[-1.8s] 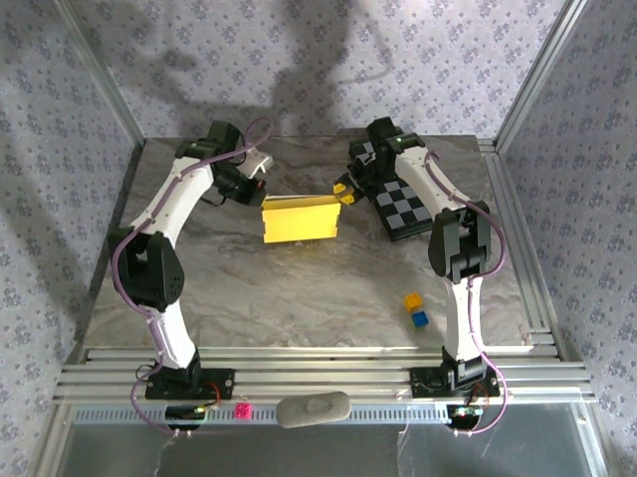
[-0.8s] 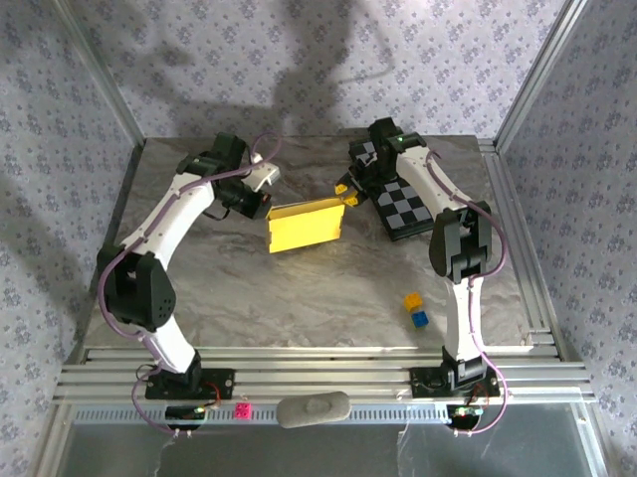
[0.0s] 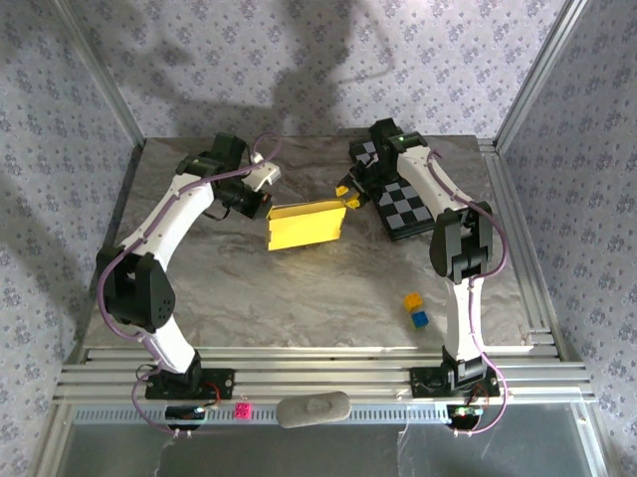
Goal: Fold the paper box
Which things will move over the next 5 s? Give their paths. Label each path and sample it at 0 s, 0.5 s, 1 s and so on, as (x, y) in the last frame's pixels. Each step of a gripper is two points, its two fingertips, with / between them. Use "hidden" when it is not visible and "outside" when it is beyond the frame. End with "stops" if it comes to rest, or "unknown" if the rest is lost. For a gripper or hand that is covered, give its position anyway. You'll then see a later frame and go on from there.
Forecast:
robot's left gripper: (269, 211)/(269, 211) (269, 214)/(269, 214) (271, 214)/(271, 214) (271, 215)/(271, 215) (273, 216)/(273, 216) (273, 222)/(277, 223) (273, 225)/(284, 229) (263, 235)/(275, 241) (263, 237)/(270, 240) (267, 237)/(268, 237) (269, 235)/(269, 235)

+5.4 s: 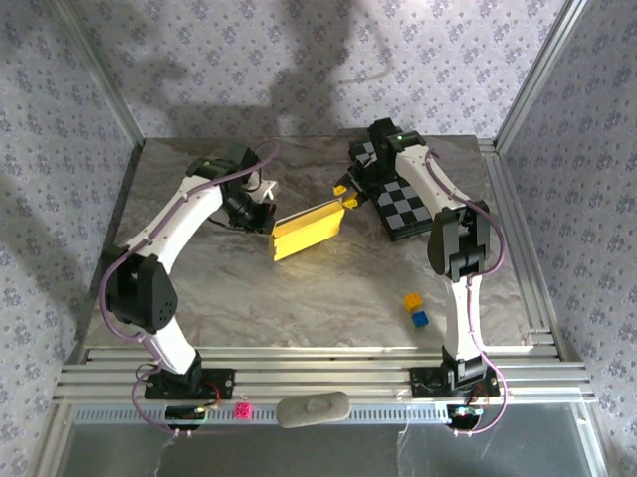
robot's left gripper: (271, 233)/(271, 233) (270, 232)/(271, 232) (270, 232)/(271, 232) (271, 232)/(271, 232) (273, 232)/(273, 232) (276, 235)/(276, 235) stops

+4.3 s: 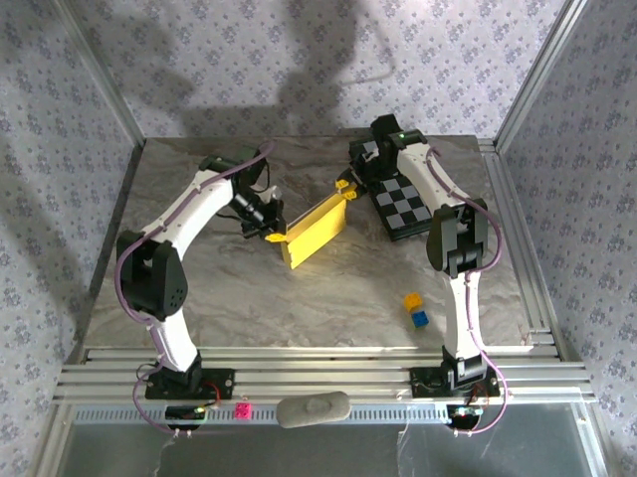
robot's left gripper: (284, 239)/(284, 239) (282, 235)/(282, 235) (279, 236)/(279, 236) (277, 235)/(277, 235) (278, 233)/(278, 233) (277, 229)/(281, 229) (272, 227)/(287, 220) (257, 209)/(268, 200) (266, 216)/(281, 215) (260, 216)/(279, 209) (268, 230)/(269, 194)
robot's right gripper: (337, 190)/(341, 195) (343, 195)/(346, 199) (346, 200)/(347, 201) (346, 202)/(347, 202) (347, 200)/(347, 201) (347, 201)/(348, 202) (346, 201)/(348, 202) stops

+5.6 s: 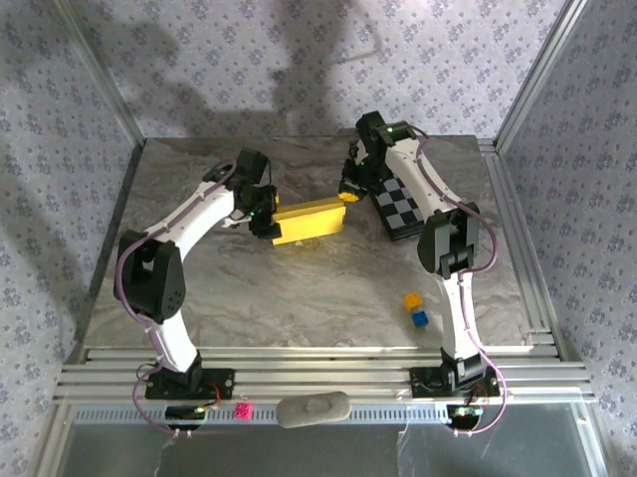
yellow paper box: (307, 222) (307, 222) (307, 222) (304, 228) (297, 238) (296, 243) stops
robot's left gripper: (279, 231)/(277, 208) (276, 227)/(275, 214) (276, 226)/(275, 217) (272, 229)/(272, 220) (262, 235)/(264, 226) (261, 238)/(263, 229) (261, 238)/(263, 229) (247, 238)/(257, 211) (223, 221)/(238, 214) (239, 220)/(255, 224) (247, 225)/(258, 230)
robot's right gripper: (342, 198)/(344, 199) (341, 198)/(343, 199) (339, 199)/(347, 202) (342, 182)/(356, 185) (314, 239)/(322, 205) (307, 245)/(308, 217) (305, 248)/(306, 233) (306, 245)/(307, 235) (308, 242)/(309, 233) stops

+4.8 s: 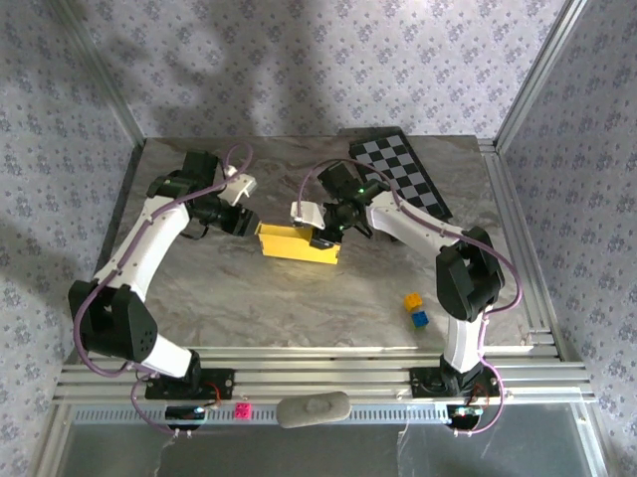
robot's left gripper: (243, 221)/(256, 226) (251, 227)/(260, 232) (254, 228)/(260, 231) (259, 229)/(261, 230) stops

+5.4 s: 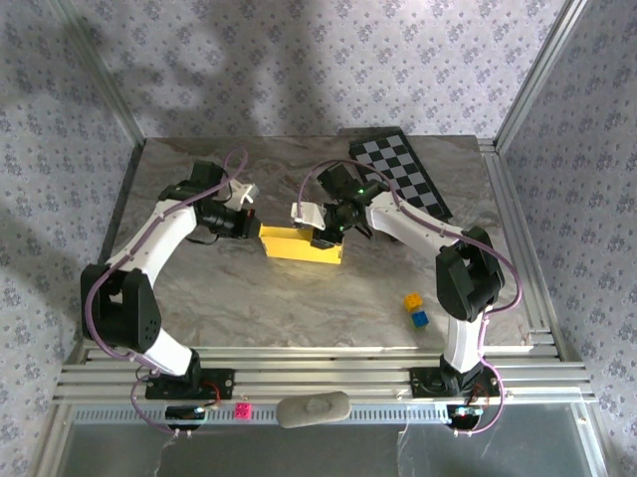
robot's left gripper: (260, 233)/(260, 233) (261, 236)/(261, 236) (261, 233)/(261, 233) (261, 232)/(261, 232) (261, 232)/(261, 232) (262, 232)/(262, 232) (259, 233)/(263, 233) (246, 244)/(263, 240) (252, 234)/(263, 224) (261, 238)/(263, 236) (262, 241)/(265, 238)
robot's right gripper: (313, 242)/(315, 234) (315, 245)/(320, 223) (326, 204)/(342, 191) (351, 219)/(361, 244) (341, 216)/(343, 242) (339, 228)/(341, 246) (339, 233)/(341, 245) stops

